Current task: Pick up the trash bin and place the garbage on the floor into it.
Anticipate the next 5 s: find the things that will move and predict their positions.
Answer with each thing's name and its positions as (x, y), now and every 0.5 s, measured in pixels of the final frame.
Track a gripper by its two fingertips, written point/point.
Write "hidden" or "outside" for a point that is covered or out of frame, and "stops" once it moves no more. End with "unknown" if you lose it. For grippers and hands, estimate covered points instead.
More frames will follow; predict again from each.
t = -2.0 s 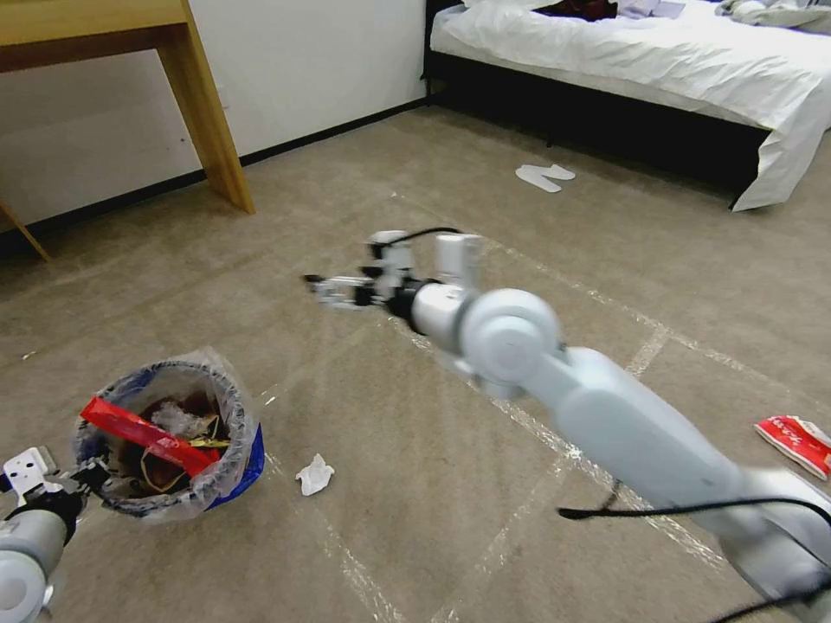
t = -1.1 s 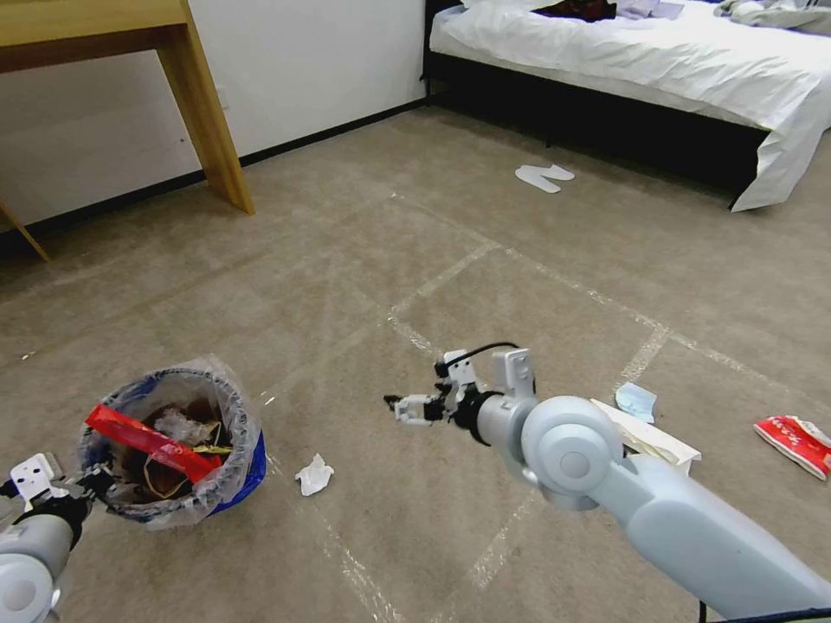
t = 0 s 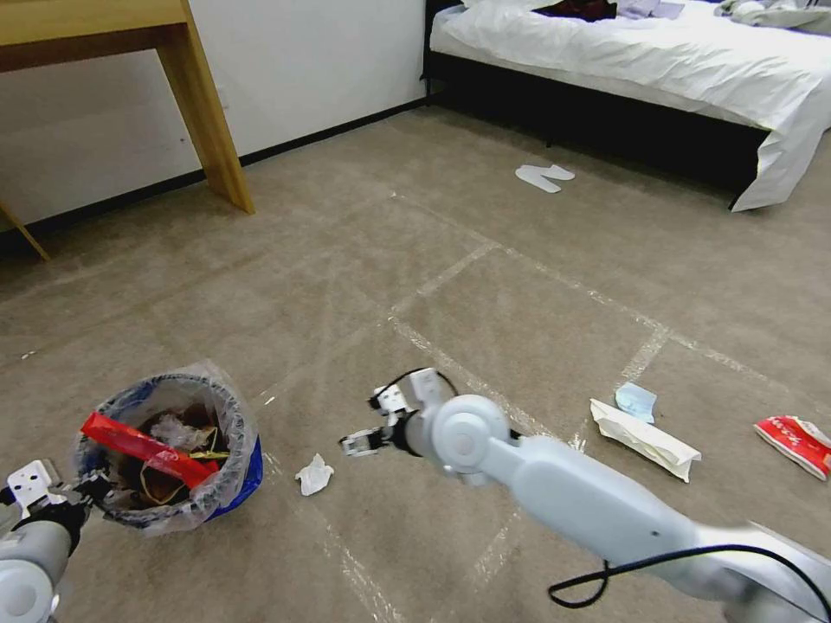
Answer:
robot's right gripper: (389, 423)/(343, 440) (364, 435)/(319, 454) (358, 429)/(315, 446) (358, 431)/(316, 448) (359, 432)/(319, 450) (343, 437)/(303, 456) (359, 437)/(321, 456) (363, 436)/(327, 455) (362, 439)/(327, 458) (343, 439)/(307, 458) (325, 439)/(289, 459)

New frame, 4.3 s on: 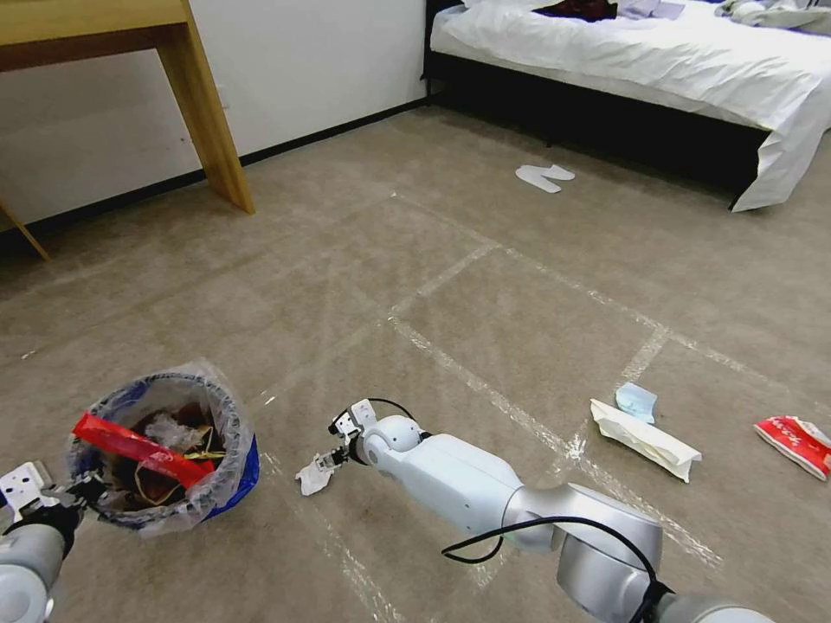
blue trash bin with plastic liner: (162, 449) (162, 449) (162, 450) (163, 453) (168, 453) (174, 456) (177, 457) stops
robot's left gripper: (99, 467)/(100, 467) (100, 468)/(101, 467) (99, 468)/(100, 467) (101, 470)/(101, 470) (104, 471)/(105, 471) (110, 473)/(111, 473) (113, 475)/(114, 475) (112, 476)/(112, 476) (112, 478)/(113, 478) stops
robot's right gripper: (354, 440)/(319, 459) (323, 436)/(286, 457) (340, 441)/(305, 459) (348, 445)/(314, 462) (348, 454)/(314, 473) (354, 452)/(321, 472) (342, 461)/(313, 485) (343, 459)/(315, 482) (331, 458)/(315, 473) stops

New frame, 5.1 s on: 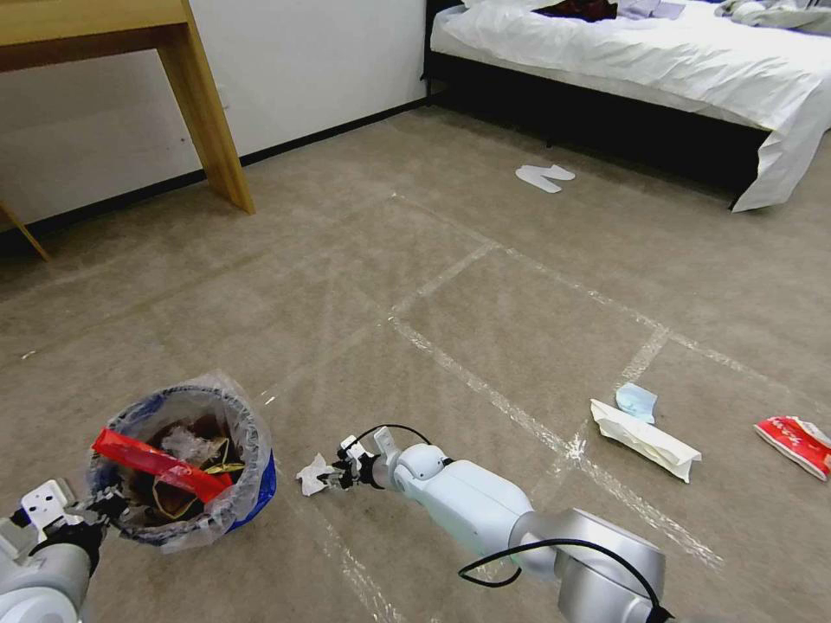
crumpled white tissue: (314, 476) (314, 476) (313, 478) (310, 476) (292, 461) (297, 444) (325, 417) (314, 367) (264, 323) (173, 405) (158, 436)
robot's left gripper: (117, 482)/(118, 481) (119, 483)/(119, 482) (117, 481)/(118, 481) (112, 483)/(113, 482) (108, 480)/(108, 480) (113, 480)/(113, 480) (117, 478)/(117, 478) (122, 477)/(122, 477) (118, 472)/(118, 472) (111, 469)/(112, 468) (108, 466)/(109, 466)
robot's right gripper: (335, 464)/(320, 476) (336, 468)/(326, 476) (331, 473)/(331, 473) (329, 468)/(328, 468) (308, 452)/(308, 452) (312, 438)/(312, 438) (333, 419)/(333, 419) (331, 366)/(330, 366) (282, 320)/(281, 320) (189, 387)/(188, 387) (182, 425)/(182, 426)

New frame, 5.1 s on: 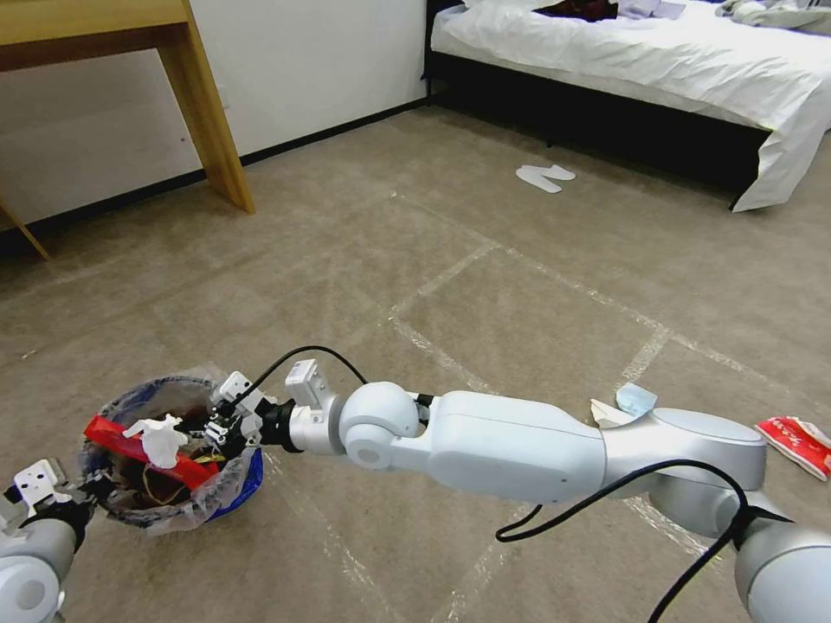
blue trash bin with plastic liner: (170, 450) (169, 449) (168, 448) (162, 444) (153, 438) (144, 432) stops
crumpled white tissue: (158, 440) (180, 439) (202, 439) (206, 435) (200, 428) (193, 421) stops
long cream paper bag: (645, 439) (645, 439) (645, 439) (645, 439) (645, 439) (645, 439) (647, 442) (650, 448) (653, 454) (661, 470) (673, 493)
robot's left gripper: (108, 466)/(109, 466) (107, 463)/(107, 463) (106, 465)/(107, 464) (96, 459)/(97, 459) (74, 456)/(74, 456) (65, 450)/(65, 450) (66, 443)/(67, 442) (72, 443)/(73, 443) (73, 448)/(74, 447) stops
robot's right gripper: (182, 426)/(182, 426) (189, 419)/(188, 419) (187, 407)/(168, 428) (261, 216)/(200, 235) (569, 121)/(511, 114) (776, 230)/(693, 220) (706, 295)/(632, 289) (667, 311)/(598, 308) (663, 310)/(593, 308) stops

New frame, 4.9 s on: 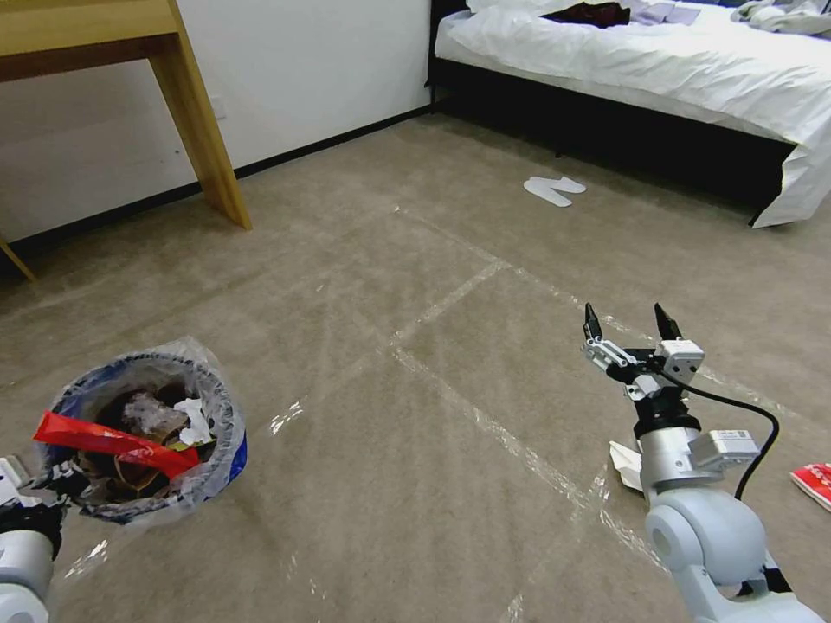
blue trash bin with plastic liner: (143, 433) (143, 436) (146, 437) (151, 441) (159, 447) (166, 453) (166, 458) (161, 462) (157, 467) stops
crumpled white tissue: (193, 422) (193, 423) (194, 425) (198, 428) (203, 434) (208, 440) (206, 446) (203, 450) stops
long cream paper bag: (671, 489) (679, 510) stops
robot's left gripper: (73, 452)/(73, 451) (73, 454)/(73, 453) (76, 454)/(76, 454) (82, 458)/(83, 458) (92, 466)/(93, 466) (103, 470)/(104, 470) (102, 474)/(102, 474) (100, 480)/(101, 480) (94, 487)/(95, 487) (82, 491)/(82, 491) (89, 489)/(90, 489)
robot's right gripper: (659, 309)/(590, 307) (658, 307)/(590, 305) (697, 299)/(624, 294) (761, 291)/(682, 281) (711, 307)/(646, 328) (707, 320)/(683, 372) (753, 397)/(758, 454) (707, 457)/(697, 507) (679, 489)/(661, 533) (651, 495)/(636, 525) (653, 479)/(638, 508)

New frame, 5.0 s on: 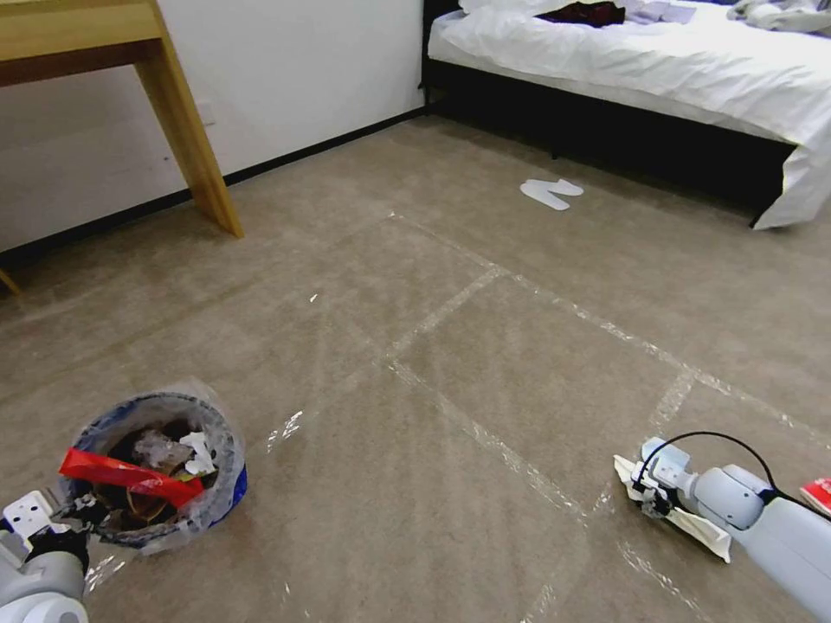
blue trash bin with plastic liner: (153, 467) (156, 470) (156, 470) (164, 467) (173, 464) (182, 461) (178, 458) (182, 453) (179, 448) stops
crumpled white tissue: (197, 453) (199, 456) (199, 456) (209, 452) (219, 449) (229, 445) (223, 444) (230, 441) (226, 439) hidden hidden
long cream paper bag: (675, 507) (678, 501) (663, 463) (510, 407) (357, 350) (204, 293) (127, 380) (144, 404) (170, 411) (173, 415) (170, 421)
robot's left gripper: (89, 489)/(90, 489) (90, 490)/(91, 489) (91, 490)/(91, 489) (90, 483)/(91, 482) (116, 472)/(117, 471) (120, 477)/(120, 477) (114, 476)/(115, 475) stops
robot's right gripper: (653, 479)/(638, 508) (648, 481)/(644, 490) (638, 464)/(638, 465) (536, 350)/(536, 351) (355, 222)/(355, 223) (212, 280)/(212, 280) (124, 367)/(123, 367) (138, 395)/(138, 395) (148, 400)/(137, 410) (146, 376)/(101, 414) (142, 411)/(79, 477)

